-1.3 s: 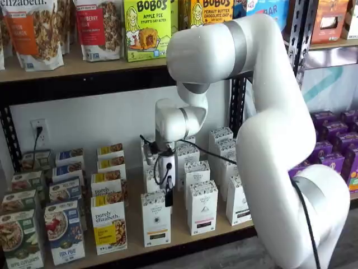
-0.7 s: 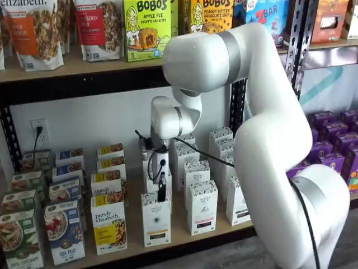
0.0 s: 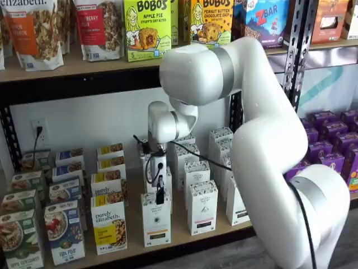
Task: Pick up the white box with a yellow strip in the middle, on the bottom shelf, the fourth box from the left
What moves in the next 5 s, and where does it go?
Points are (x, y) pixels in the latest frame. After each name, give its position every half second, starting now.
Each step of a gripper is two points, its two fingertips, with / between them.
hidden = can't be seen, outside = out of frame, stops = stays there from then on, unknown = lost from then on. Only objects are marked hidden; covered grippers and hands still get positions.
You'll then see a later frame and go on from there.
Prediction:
white box with yellow strip: (156, 219) (156, 219) (156, 219) (156, 219) (156, 219) (156, 219) (156, 219) (156, 220) (157, 224) (159, 228) (160, 231)
gripper: (160, 201)/(155, 186) (161, 202)/(156, 187) (161, 205)/(157, 190) (162, 208)/(158, 193) (163, 211)/(159, 195) (163, 211)/(160, 199) (163, 212)/(159, 200) (162, 211)/(159, 202) (162, 212)/(160, 204) (165, 217)/(162, 208) (166, 219)/(163, 210)

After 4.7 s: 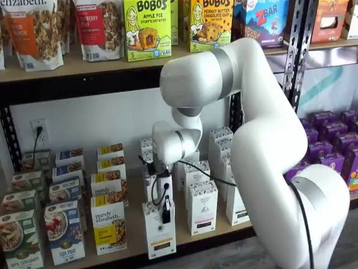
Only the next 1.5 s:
white box with yellow strip: (160, 229) (161, 231) (165, 231) (170, 231)
gripper: (166, 218)/(163, 209) (167, 219)/(164, 209) (171, 218)/(168, 208) (180, 218)/(177, 207)

